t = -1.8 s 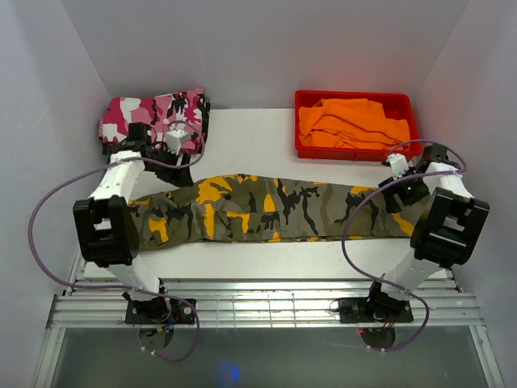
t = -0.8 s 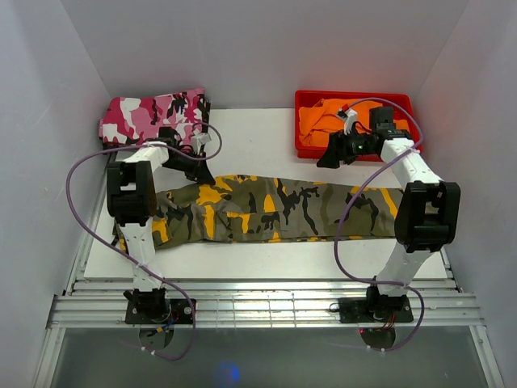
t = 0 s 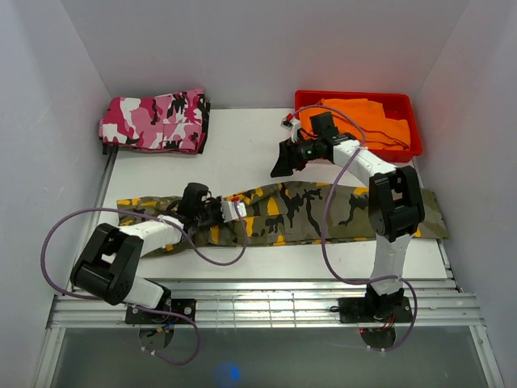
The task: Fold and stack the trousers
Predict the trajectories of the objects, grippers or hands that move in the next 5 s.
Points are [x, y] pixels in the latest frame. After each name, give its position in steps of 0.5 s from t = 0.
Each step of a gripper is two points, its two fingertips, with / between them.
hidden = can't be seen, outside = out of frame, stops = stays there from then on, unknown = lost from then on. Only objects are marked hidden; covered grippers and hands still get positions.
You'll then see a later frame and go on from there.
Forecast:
robot's left gripper: [226, 214]/[226, 214] [225, 216]/[225, 216] [224, 216]/[224, 216] [222, 202]/[223, 215] [229, 179]/[231, 181] [225, 208]/[232, 211] [219, 198]/[230, 201] [213, 200]/[226, 204] [209, 199]/[224, 206] [212, 196]/[229, 203] [214, 198]/[232, 208]
robot's right gripper: [270, 175]/[277, 170] [253, 187]/[261, 179] [243, 203]/[245, 200] [251, 214]/[252, 212] [250, 214]/[252, 213] [251, 213]/[252, 213] [250, 213]/[251, 213] [250, 213]/[250, 213] [248, 217]/[252, 212] [266, 228]/[266, 228] [262, 226]/[262, 226]

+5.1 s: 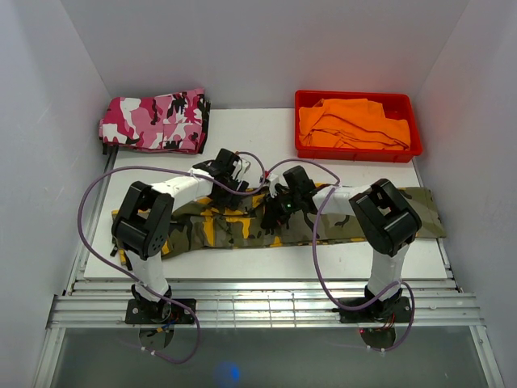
olive and yellow camouflage trousers: [277, 219] [268, 214] [267, 204] [270, 202] [274, 202] stops
robot's left gripper: [214, 198]/[232, 208] [195, 172]/[209, 187] [201, 141]/[214, 159] [194, 134]/[214, 143] [158, 134]/[178, 136] [158, 204]/[164, 203] [115, 202]/[135, 198] [128, 222]/[142, 212] [142, 214]/[147, 207] [133, 193]/[133, 193] [137, 179]/[137, 179]
robot's right gripper: [262, 226]/[262, 226] [260, 224]/[260, 224] [258, 216]/[258, 216] [257, 214]/[260, 212] [263, 222]/[272, 214] [294, 221]/[307, 210] [299, 219]/[307, 210] stops

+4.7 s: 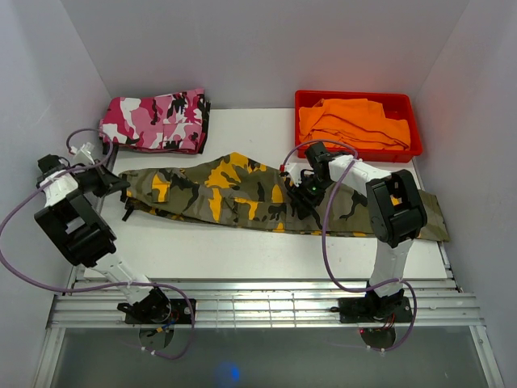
olive and yellow camouflage trousers: [276, 201] [276, 201] [276, 201] [274, 202] [273, 202] [270, 201] [266, 200] [263, 200] stops
robot's left gripper: [129, 184]/[129, 184] [137, 187]/[137, 187] [134, 203]/[134, 203] [107, 195]/[125, 192] [145, 182]/[154, 181] [140, 204]/[148, 198] [113, 193]/[127, 187] [144, 176]/[161, 177] [138, 199]/[155, 199] stops
robot's right gripper: [301, 220]/[307, 211] [302, 219]/[307, 211] [303, 219]/[308, 210] [289, 192]/[295, 183] [235, 166]/[239, 160] [227, 170]/[233, 167] [254, 174]/[264, 169] [374, 194]/[395, 192] [412, 215]/[431, 217] [412, 216]/[419, 217] [412, 192]/[412, 192]

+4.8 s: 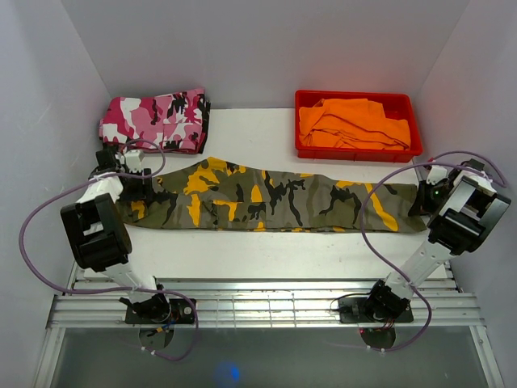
olive and yellow camouflage trousers: [262, 200] [256, 198] [229, 198] [224, 198] [221, 198] stops
robot's left gripper: [136, 198]/[154, 198] [137, 193]/[156, 192] [140, 192]/[162, 189] [139, 197]/[160, 191] [144, 207]/[164, 200] [147, 204]/[166, 197] [191, 173]/[208, 172] [216, 191]/[232, 189] [230, 190]/[238, 188] [234, 192]/[234, 192] [230, 192]/[230, 192]
robot's right gripper: [410, 214]/[411, 214] [396, 173]/[396, 173] [301, 173]/[302, 173] [260, 188]/[261, 188] [242, 194]/[243, 194] [233, 194]/[242, 192] [312, 177]/[324, 177] [318, 198]/[331, 200] [315, 198]/[327, 201] stops

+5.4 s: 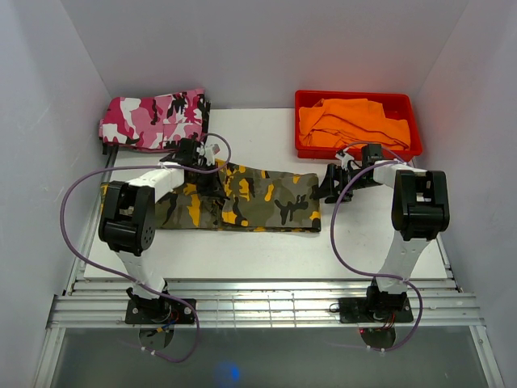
olive and yellow camouflage trousers: [217, 198] [215, 198] [213, 198] [227, 200] [257, 203] [258, 202] [259, 202] [256, 202] [250, 202] [243, 203] [234, 203]
robot's left gripper: [225, 196]/[225, 196] [220, 193]/[220, 193] [212, 193]/[223, 192] [206, 174]/[226, 177] [180, 178]/[200, 176] [142, 191]/[160, 182] [136, 205]/[152, 195] [157, 207]/[159, 205] [170, 212]/[170, 212] [177, 216]/[177, 216] [174, 216]/[174, 216]
robot's right gripper: [313, 198]/[324, 202] [311, 197]/[320, 201] [306, 198]/[313, 201] [318, 207]/[318, 207] [353, 210]/[365, 213] [358, 215]/[368, 220] [360, 218]/[360, 218] [368, 196]/[368, 196] [313, 181]/[313, 181] [252, 194]/[252, 194] [215, 190]/[215, 190]

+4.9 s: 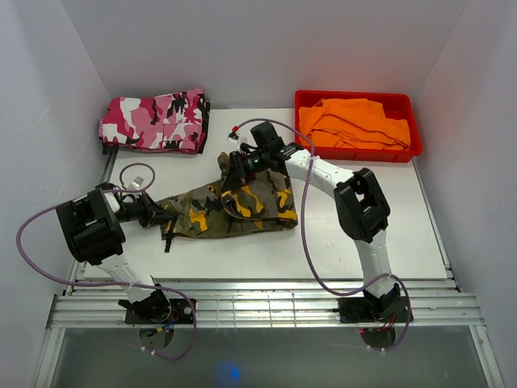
olive and yellow camouflage trousers: [235, 203] [228, 203] [220, 203] [217, 204] [215, 204] stops
robot's left gripper: [174, 216]/[174, 216] [174, 216]/[174, 216] [176, 216]/[176, 216] [176, 216]/[176, 216] [155, 214]/[160, 208] [145, 205]/[155, 196] [155, 201]/[165, 196] [153, 200]/[164, 195] [156, 190]/[166, 185] [166, 191]/[166, 191] [159, 188]/[159, 188]
robot's right gripper: [221, 191]/[221, 191] [196, 191]/[196, 191] [172, 196]/[172, 196] [169, 212]/[169, 212] [168, 211]/[168, 211] [158, 211]/[168, 210] [206, 163]/[218, 156] [279, 228]/[293, 212] [270, 208]/[284, 191] [272, 197]/[288, 184] [272, 195]/[288, 183]

